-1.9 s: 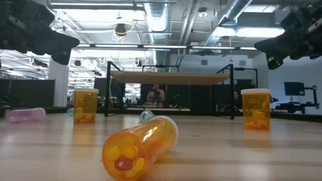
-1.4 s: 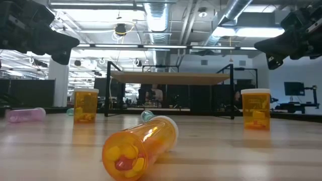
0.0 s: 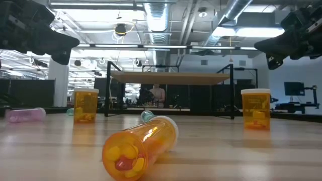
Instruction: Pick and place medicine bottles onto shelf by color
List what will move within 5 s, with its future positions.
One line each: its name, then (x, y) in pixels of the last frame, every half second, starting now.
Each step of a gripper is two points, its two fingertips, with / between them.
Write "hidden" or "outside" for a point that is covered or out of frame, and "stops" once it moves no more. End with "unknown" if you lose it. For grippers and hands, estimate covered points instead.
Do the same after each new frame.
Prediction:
robot's left gripper: (78, 43)/(78, 43) (78, 43)/(78, 43) (78, 43)/(78, 43) (78, 43)/(78, 43) (80, 38)/(80, 38) outside (112, 13)/(111, 13) (107, 54)/(103, 46) (97, 81)/(88, 76) (94, 90)/(83, 87) (93, 90)/(82, 87)

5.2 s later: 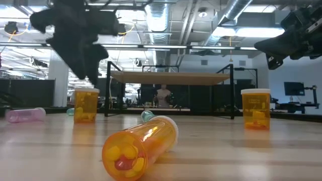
amber pill bottle with white cap: (86, 106) (86, 106) (89, 108) (94, 111) stops
robot's left gripper: (96, 82)/(85, 78) (94, 85)/(84, 83) (94, 92)/(82, 90) (101, 88)/(89, 91) (105, 78)/(95, 85) (106, 83)/(100, 86) (109, 69)/(111, 67) (100, 62)/(108, 55) (99, 71)/(110, 62) (88, 108)/(103, 107) (83, 112)/(98, 113)

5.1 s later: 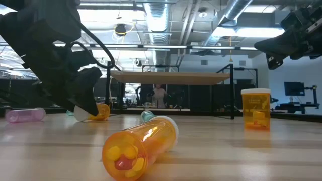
amber pill bottle with white cap: (92, 112) (93, 102) (98, 62) (105, 37) (106, 31) (105, 24) (108, 19) (111, 18) stops
robot's left gripper: (83, 113)/(96, 114) (83, 109)/(90, 111) (93, 55)/(94, 54) (100, 39)/(97, 36) (101, 34)/(96, 27) (102, 27)/(94, 18) (105, 24)/(98, 15) (107, 23)/(99, 13) stops
robot's right gripper: (255, 48)/(254, 49) (255, 48)/(254, 49) (255, 48)/(254, 49) (255, 48)/(254, 49) (253, 49)/(252, 49) (256, 14)/(255, 16) (256, 8)/(255, 9) (207, 24)/(207, 26) outside/(154, 12) outside/(135, 20) outside/(134, 17)

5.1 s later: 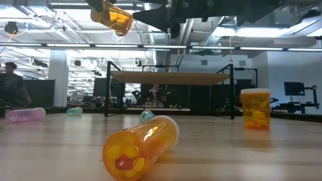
amber pill bottle with white cap: (112, 17) (112, 18) (113, 15) (115, 11) (116, 7) (119, 4) (120, 4) (121, 4) (123, 2) (127, 1) (129, 1)
robot's left gripper: (108, 22)/(101, 12) (108, 22)/(101, 12) (111, 18)/(104, 7) (112, 17)/(105, 6) (114, 12)/outside (116, 9)/outside (118, 10)/outside (121, 9)/outside outside outside outside
robot's right gripper: outside/(134, 17) outside/(133, 12) outside/(133, 12) outside/(132, 14) outside/(134, 23) outside/(132, 20) (128, 2)/(131, 15) outside/(131, 12) outside/(131, 7) outside outside/(130, 1)

